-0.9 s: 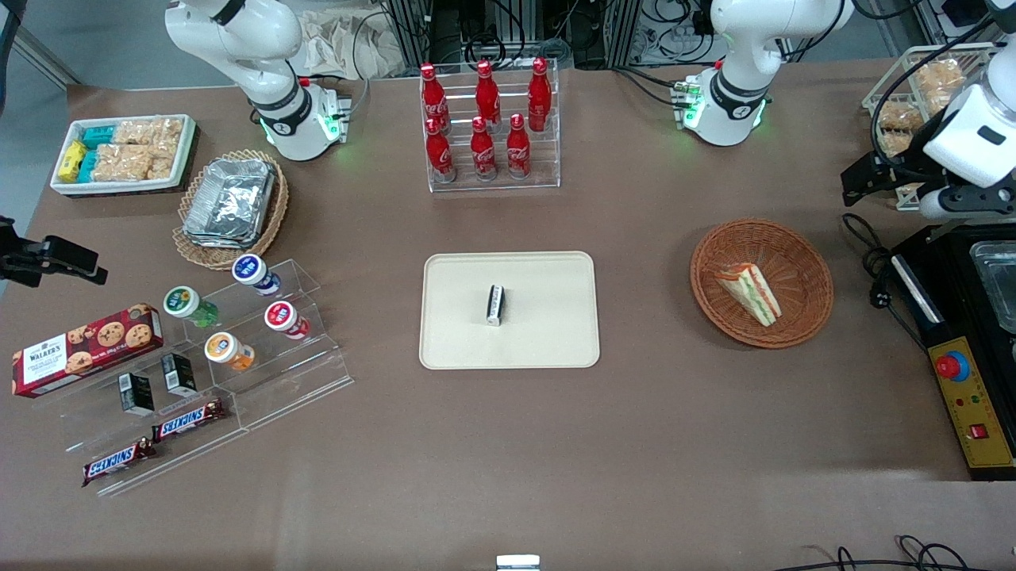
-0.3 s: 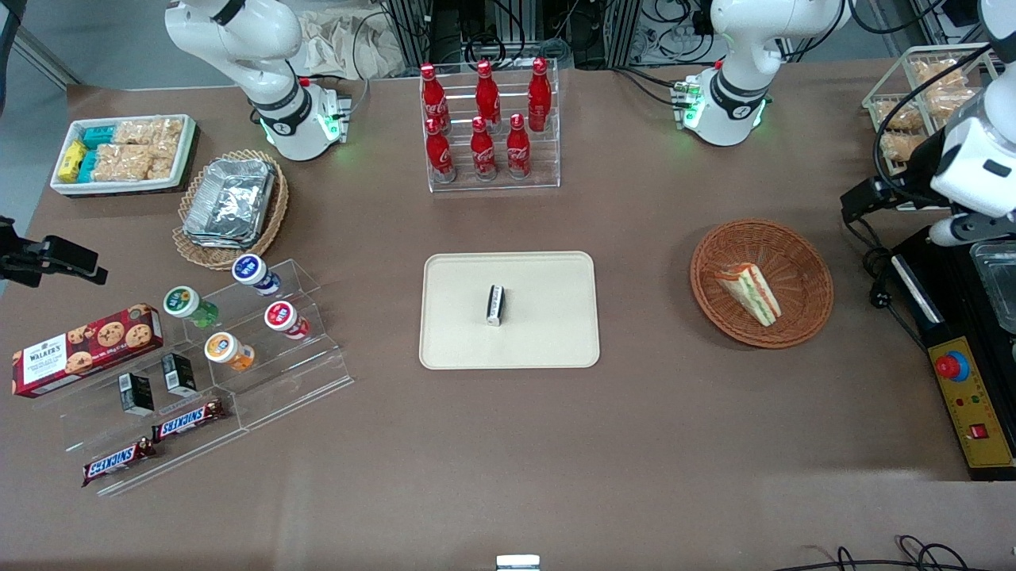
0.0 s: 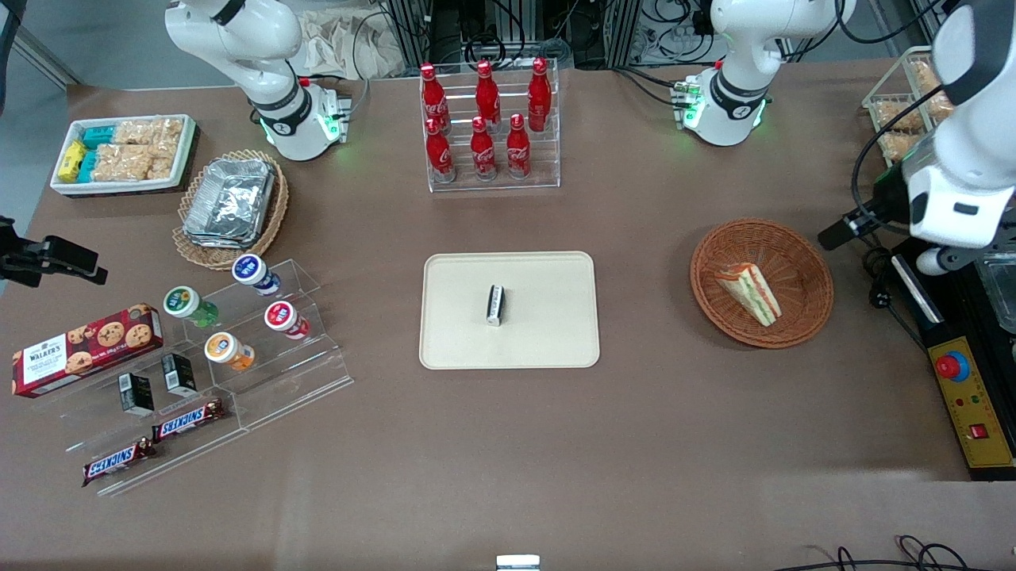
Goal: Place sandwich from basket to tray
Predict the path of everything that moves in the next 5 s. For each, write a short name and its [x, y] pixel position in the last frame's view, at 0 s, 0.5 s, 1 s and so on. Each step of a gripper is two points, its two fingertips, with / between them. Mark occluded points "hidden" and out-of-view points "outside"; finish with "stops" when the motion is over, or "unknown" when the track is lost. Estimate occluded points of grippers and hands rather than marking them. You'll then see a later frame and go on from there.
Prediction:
wrapped triangular sandwich: [751, 293] [751, 293] [751, 293] [751, 293] [751, 293] [751, 293] [751, 293] [752, 294] [753, 294] [754, 295] [722, 296]
gripper: [824, 246]/[873, 217] [775, 277]/[805, 243] [758, 279]/[785, 247] [757, 285]/[781, 253] [753, 293]/[776, 262] [746, 298]/[769, 268] [755, 300]/[776, 268] [749, 300]/[770, 267] [737, 299]/[758, 269] [744, 296]/[753, 283] [750, 292]/[758, 283]

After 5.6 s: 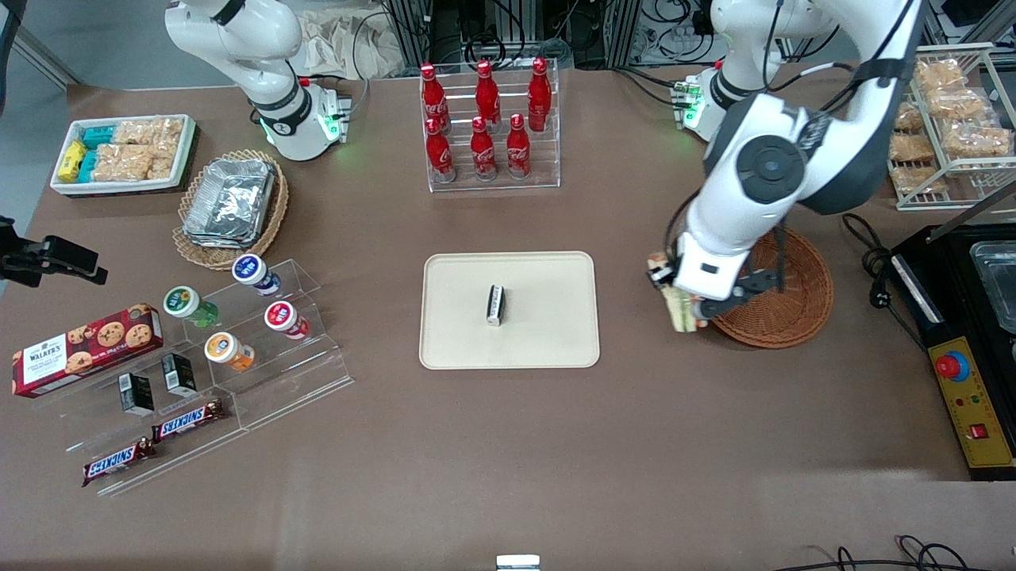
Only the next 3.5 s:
wrapped triangular sandwich: [678, 297] [627, 306] [576, 315] stops
gripper: [666, 285]/[678, 279] [589, 304]/[600, 301] [567, 307]/[578, 306] [562, 309]/[580, 307] [563, 311]/[605, 301] [638, 289]/[685, 269] [783, 218]/[840, 207] [843, 198]/[908, 198]

